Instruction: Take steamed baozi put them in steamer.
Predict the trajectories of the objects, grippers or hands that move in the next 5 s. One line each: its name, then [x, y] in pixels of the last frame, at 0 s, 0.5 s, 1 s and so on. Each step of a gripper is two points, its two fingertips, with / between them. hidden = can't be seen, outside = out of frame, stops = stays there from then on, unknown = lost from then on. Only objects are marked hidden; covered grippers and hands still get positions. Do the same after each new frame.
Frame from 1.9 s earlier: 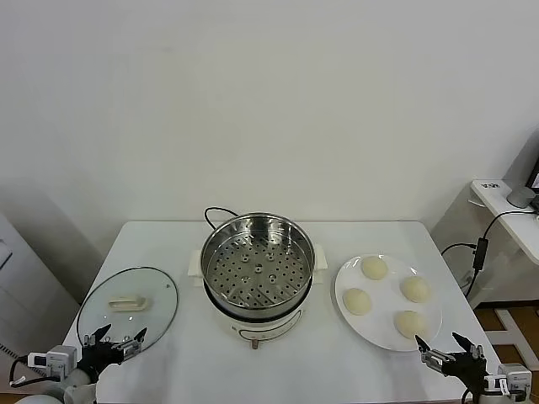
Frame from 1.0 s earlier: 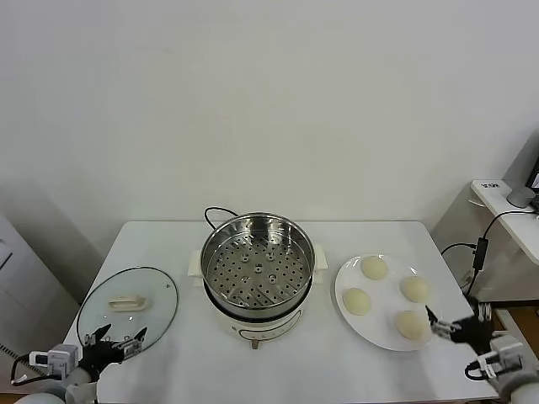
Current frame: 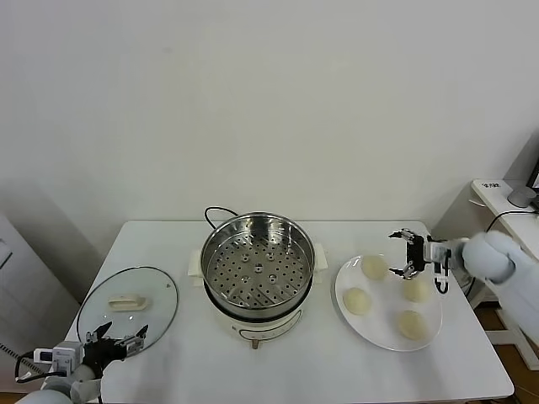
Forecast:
white steamed bun: [374, 268] [374, 268] [374, 268] [372, 261] [366, 245] [351, 227] [302, 207] [272, 214] [261, 234] [260, 243] [261, 245]
robot's right gripper: [392, 238]/[393, 268] [383, 247]/[391, 275] [374, 251]/[382, 277] [375, 260]/[381, 279] [376, 253]/[381, 268] [344, 203]/[352, 216] [286, 191]/[299, 201] [259, 219]/[275, 222] [255, 239]/[270, 241] [249, 245]/[272, 247] [265, 224]/[296, 232]

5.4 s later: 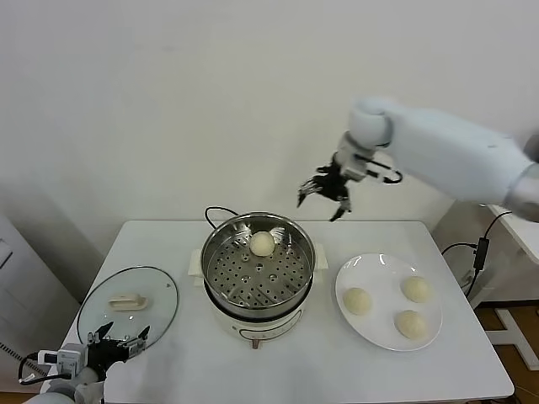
white steamed bun: [357, 300] [357, 300] [357, 300] [357, 300] [356, 300] [358, 288] [348, 246] [303, 225] [268, 233] [250, 248] [233, 263]
robot's right gripper: [319, 207]/[348, 227] [361, 235]/[379, 265] [362, 266]/[375, 295] [357, 286]/[369, 315] [356, 294]/[364, 312] [361, 283]/[366, 297] [353, 230]/[358, 245] [298, 218]/[300, 233] [259, 234]/[258, 248] [241, 256]/[240, 271] [237, 259]/[234, 280]

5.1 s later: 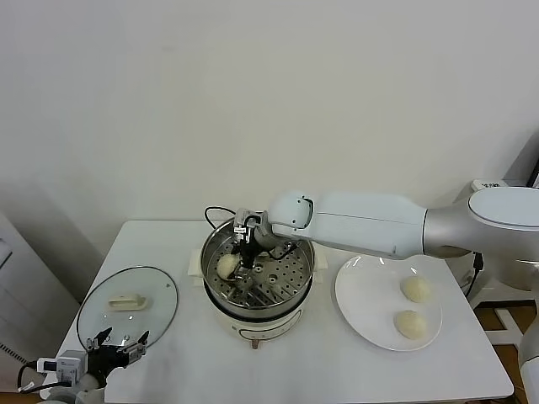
white steamed bun: [410, 324] [410, 324] [410, 324] [410, 324] [410, 324] [410, 324] [411, 325] [406, 315] [383, 259] [315, 230] [270, 259]
robot's right gripper: [237, 256]/[233, 280] [258, 231]/[255, 261] [343, 224]/[350, 255] [392, 259]/[406, 290] [400, 288]/[418, 318] [403, 306]/[421, 336] [407, 315]/[422, 338] [411, 318]/[422, 335] [384, 253]/[395, 268] [306, 219]/[322, 231] [258, 259]/[278, 264]

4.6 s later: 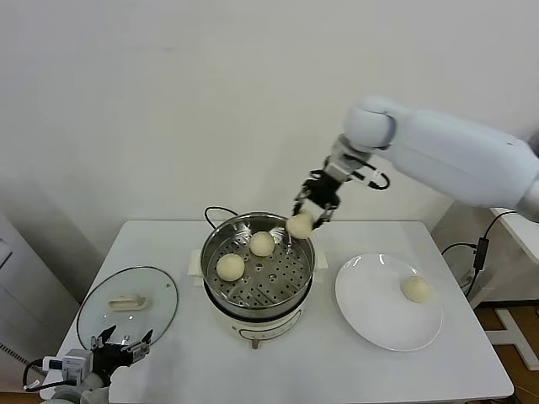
white steamed bun: [299, 226] [263, 267] [259, 291] [253, 294] stops
white steamed bun: [415, 289] [415, 289] [415, 289] [415, 289] [415, 289] [415, 289] [415, 289] [415, 288] [414, 287] [414, 286] [395, 270]
robot's right gripper: [292, 223]/[308, 234] [256, 268]/[275, 272] [252, 292]/[272, 292] [241, 290]/[274, 291] [279, 231]/[312, 243] [380, 220]/[405, 246] [413, 245]/[431, 273] [414, 264]/[430, 291] [412, 275]/[427, 302] [411, 284]/[419, 297] [412, 267]/[417, 278]

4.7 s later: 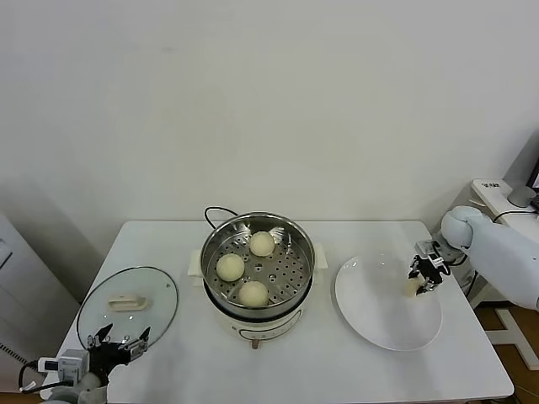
white steamed bun: [414, 286] [382, 259] [350, 231] [307, 234] [286, 251] [284, 263] stops
robot's left gripper: [112, 327]/[147, 329] [111, 327]/[147, 329] [113, 326]/[149, 328] [112, 326]/[148, 328] [111, 326]/[147, 328] [109, 329]/[145, 330] [108, 329]/[145, 329] [107, 324]/[143, 324] [108, 312]/[144, 313] [109, 303]/[145, 305] [98, 291]/[133, 304]
robot's right gripper: [413, 283]/[419, 294] [401, 250]/[405, 262] [352, 229]/[354, 242] [312, 232]/[312, 245] [293, 249]/[292, 262] [287, 262]/[287, 276] [287, 252]/[286, 278] [290, 216]/[283, 244] [317, 173]/[297, 196] [371, 190]/[342, 200] [438, 251]/[405, 250]

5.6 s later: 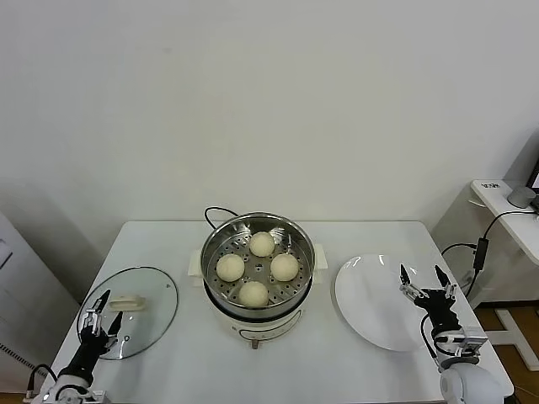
glass lid with cream handle: [127, 312] [127, 312] [124, 309] [121, 306] [116, 295] [117, 261] [136, 244] [170, 242] [207, 243] [237, 247] [251, 253]
robot's left gripper: [106, 293]/[121, 313] [117, 288]/[122, 307] [119, 279]/[124, 296] [122, 285]/[125, 291] [114, 274]/[115, 275] [108, 233]/[109, 234] [126, 212]/[127, 214] [166, 212]/[166, 214] [207, 212]/[208, 214] [234, 215]/[234, 217] [250, 223]/[250, 225]
robot's right gripper: [440, 268]/[407, 266] [441, 274]/[408, 271] [446, 275]/[412, 272] [452, 273]/[418, 270] [454, 272]/[420, 269] [450, 272]/[417, 270] [435, 269]/[403, 269] [427, 268]/[395, 269] [424, 268]/[393, 269] stops

